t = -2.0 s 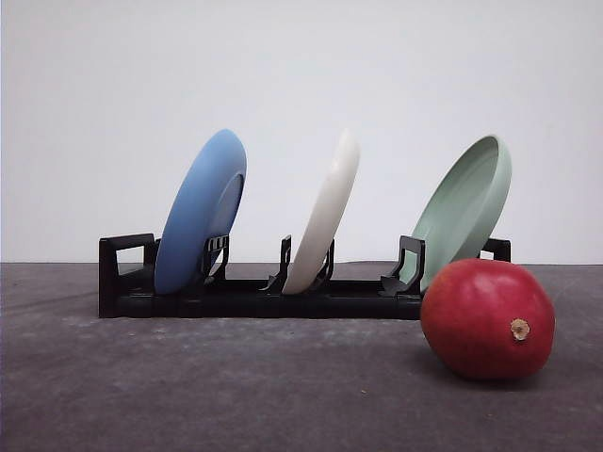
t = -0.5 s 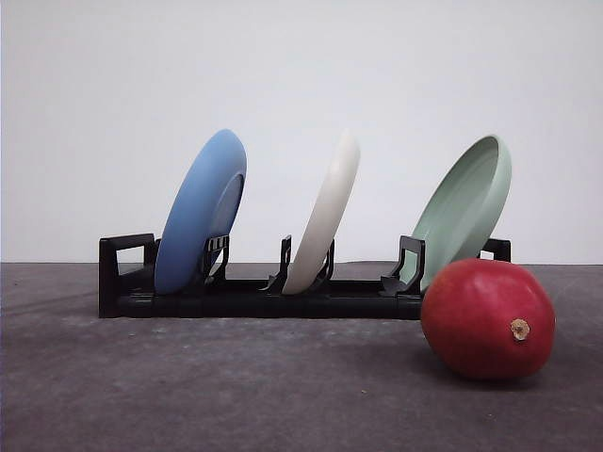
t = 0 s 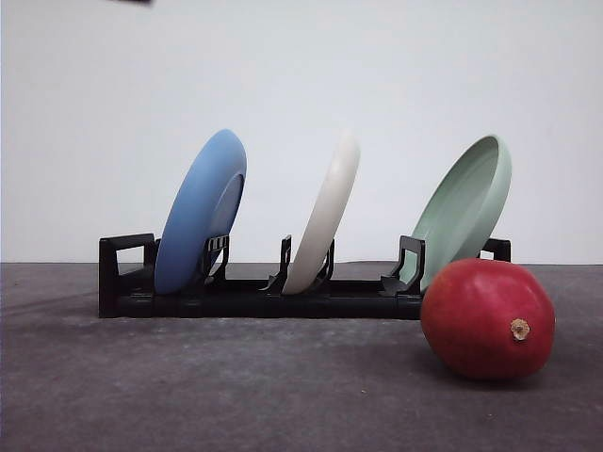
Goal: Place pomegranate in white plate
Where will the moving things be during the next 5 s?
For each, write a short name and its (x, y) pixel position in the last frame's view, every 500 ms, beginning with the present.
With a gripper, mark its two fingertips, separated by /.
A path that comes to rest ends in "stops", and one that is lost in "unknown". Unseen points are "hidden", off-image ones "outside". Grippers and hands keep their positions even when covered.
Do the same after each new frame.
white plate: (322, 213) (322, 213) (322, 213) (322, 213) (322, 213) (327, 131) (292, 68) (228, 55) (187, 221) (179, 324) (176, 369)
left gripper: outside (286, 91)/(359, 24) (327, 166)/(403, 131) (338, 164)/(379, 156) (342, 163)/(366, 167) outside outside outside (256, 194)/(275, 213) (247, 326)/(262, 351) (257, 388)/(289, 424)

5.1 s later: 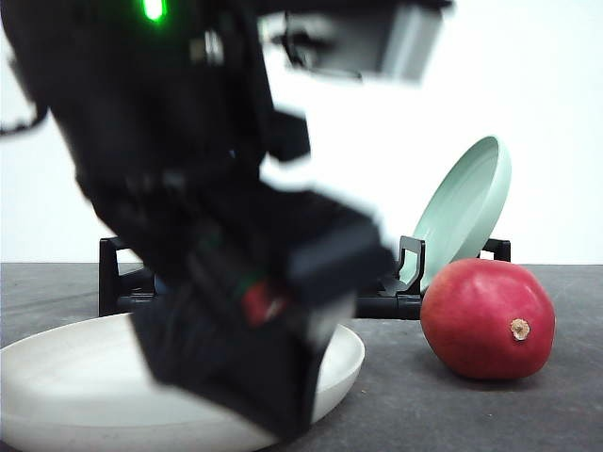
red pomegranate: (487, 319) (487, 319) (487, 319) (487, 319) (454, 291) (421, 262) (387, 234) (272, 281) (208, 319) (198, 323) (190, 320)
left gripper: (259, 400)/(294, 439) (170, 96)/(273, 75) outside outside outside outside outside outside outside outside outside
right gripper: outside outside (525, 24)/(601, 95) (438, 183)/(546, 225) (403, 198)/(513, 229) (368, 214)/(481, 233) (334, 230)/(449, 237) (210, 282)/(334, 295) (139, 309)/(271, 330) (132, 209)/(270, 258) (130, 134)/(269, 202)

